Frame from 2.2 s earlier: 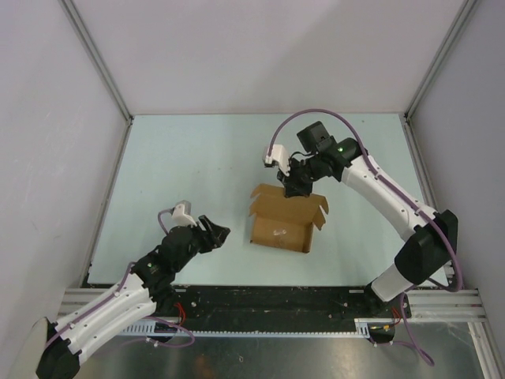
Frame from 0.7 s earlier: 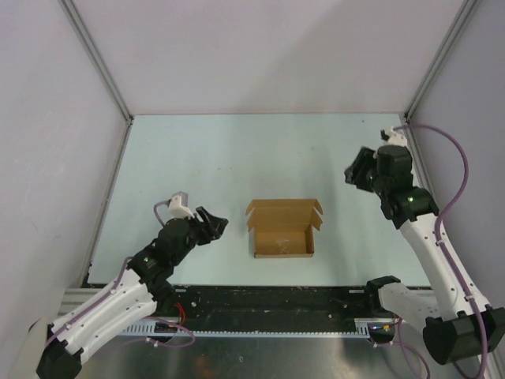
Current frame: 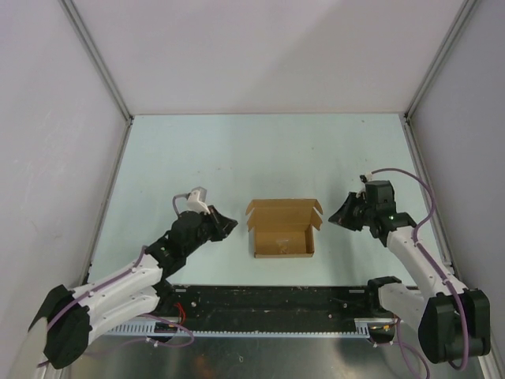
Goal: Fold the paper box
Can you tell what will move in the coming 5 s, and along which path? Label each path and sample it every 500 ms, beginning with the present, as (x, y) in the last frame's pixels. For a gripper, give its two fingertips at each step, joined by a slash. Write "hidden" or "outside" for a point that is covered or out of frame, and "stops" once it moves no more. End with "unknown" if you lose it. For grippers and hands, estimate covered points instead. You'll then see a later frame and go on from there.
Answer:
robot's left gripper: (235, 221)/(235, 221) (243, 222)/(243, 222) (248, 222)/(248, 222) (256, 228)/(256, 228) (258, 229)/(258, 229) (252, 228)/(252, 228) (221, 225)/(228, 221) (206, 213)/(220, 202) (205, 214)/(218, 202) (221, 212)/(232, 200) (245, 205)/(256, 194)
robot's right gripper: (330, 219)/(330, 219) (320, 218)/(320, 218) (317, 220)/(317, 220) (311, 226)/(311, 226) (311, 231)/(311, 231) (324, 226)/(324, 226) (331, 212)/(342, 220) (341, 196)/(354, 213) (353, 182)/(362, 201) (325, 179)/(339, 196) (307, 195)/(321, 208)

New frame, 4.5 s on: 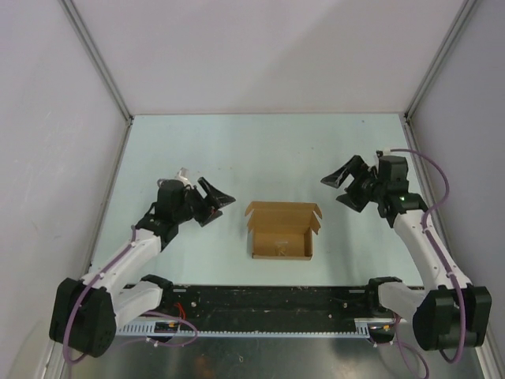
brown cardboard box: (282, 231) (282, 231) (282, 231) (282, 231) (282, 233) (282, 235) (282, 236) (282, 238) (282, 240) stops
robot's left gripper: (222, 212)/(233, 199) (246, 206)/(258, 195) (250, 210)/(262, 199) (247, 216)/(258, 200) (248, 222)/(259, 206) (251, 224)/(262, 207) (252, 224)/(263, 207) (253, 224)/(264, 208) (255, 228)/(267, 212) (252, 235)/(264, 219) (251, 236)/(263, 221)
robot's right gripper: (323, 181)/(337, 197) (307, 196)/(321, 208) (305, 200)/(319, 213) (306, 200)/(321, 212) (302, 207)/(319, 221) (300, 207)/(317, 222) (299, 208)/(316, 222) (299, 215)/(316, 230) (297, 218)/(313, 233) (299, 224)/(312, 235) (300, 227)/(311, 236)

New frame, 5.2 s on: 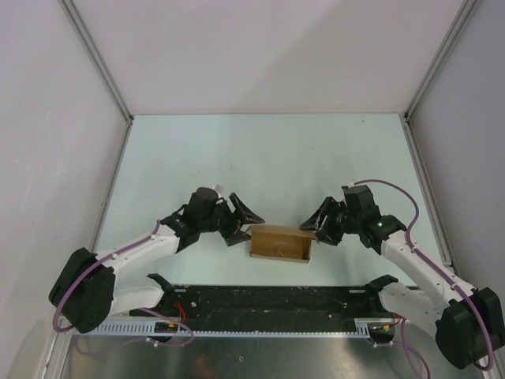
robot's left gripper: (251, 236)/(263, 222) (250, 239)/(259, 227) (248, 244)/(257, 233) (246, 247)/(256, 237) (244, 249)/(254, 239) (242, 237)/(254, 231) (244, 234)/(255, 230) (251, 233)/(257, 231) (246, 243)/(251, 241) (240, 240)/(246, 238) (242, 247)/(248, 245)
robot's right gripper: (301, 227)/(311, 236) (303, 232)/(312, 239) (305, 235)/(316, 244) (305, 240)/(318, 249) (304, 242)/(317, 251) (303, 243)/(316, 251) (303, 244)/(316, 252) (304, 246)/(314, 252) (300, 243)/(310, 248) stops

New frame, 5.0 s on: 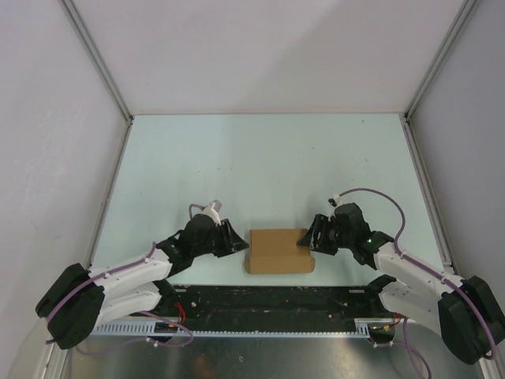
robot's left gripper: (242, 247)/(248, 245) (243, 245)/(249, 244) (246, 247)/(251, 245) (247, 246)/(251, 245) (235, 241)/(251, 239) (229, 253)/(250, 255) (232, 257)/(250, 259) (239, 256)/(256, 257) (243, 257)/(258, 258) stops
robot's right gripper: (298, 244)/(309, 247) (297, 246)/(308, 249) (296, 246)/(308, 249) (297, 246)/(308, 249) (300, 240)/(317, 244) (301, 260)/(324, 263) (298, 261)/(318, 263) (298, 260)/(314, 261) (297, 260)/(313, 262) stops

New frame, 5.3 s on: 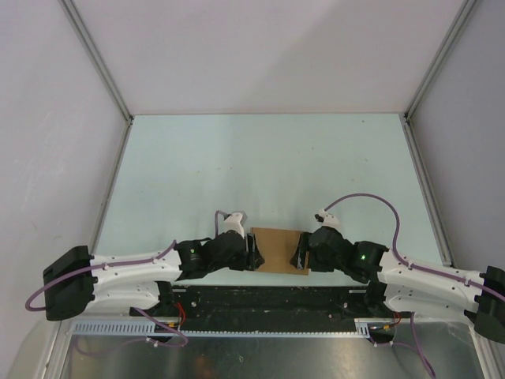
robot's right gripper: (292, 262)/(309, 263) (293, 262)/(308, 263) (295, 262)/(310, 263) (300, 264)/(311, 265) (304, 264)/(309, 264) stops

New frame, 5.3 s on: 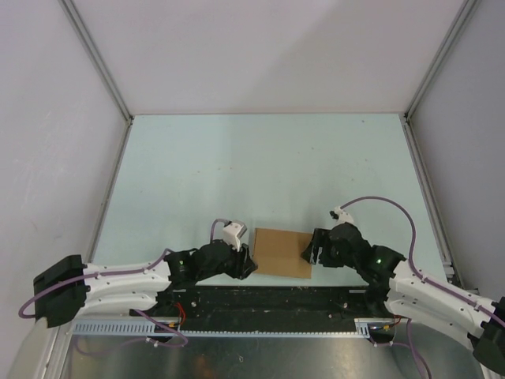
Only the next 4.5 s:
robot's right gripper: (302, 255)/(319, 256) (301, 240)/(317, 242) (299, 240)/(312, 241) (298, 239)/(311, 241) stops

